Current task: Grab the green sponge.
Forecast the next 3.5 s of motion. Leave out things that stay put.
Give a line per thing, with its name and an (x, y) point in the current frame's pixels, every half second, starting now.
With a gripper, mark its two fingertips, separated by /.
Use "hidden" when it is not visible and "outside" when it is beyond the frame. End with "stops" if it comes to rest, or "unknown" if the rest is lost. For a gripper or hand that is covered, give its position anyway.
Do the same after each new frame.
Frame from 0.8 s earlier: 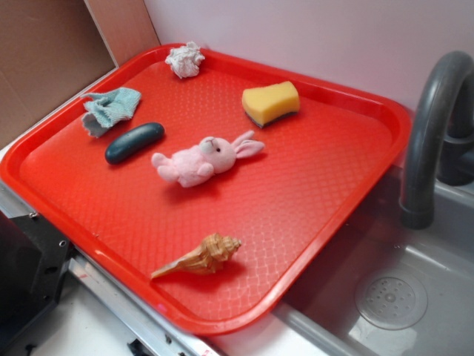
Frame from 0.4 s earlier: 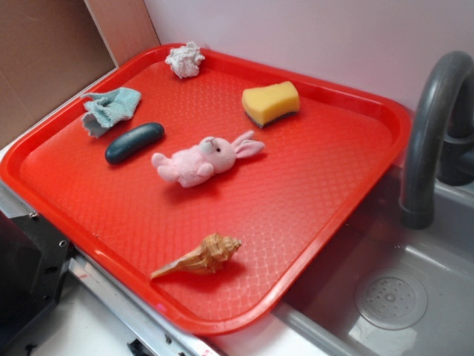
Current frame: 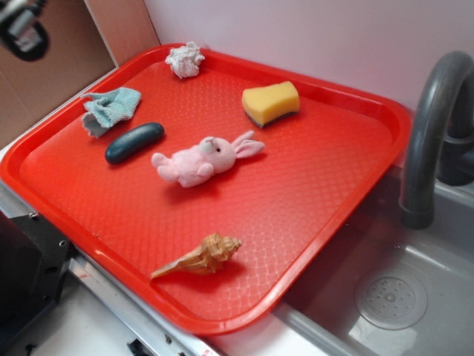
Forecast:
yellow and green sponge: (271, 104) (271, 104) (271, 104) (271, 104) (277, 101) (290, 97) (276, 102) (213, 67)
robot's right gripper: (7, 24)/(39, 44) (126, 42)/(158, 65) (209, 68)/(241, 95) (240, 81)/(273, 111) (256, 91)/(288, 122) (276, 95)/(302, 119) (269, 102)/(286, 118) (188, 65)/(204, 72)

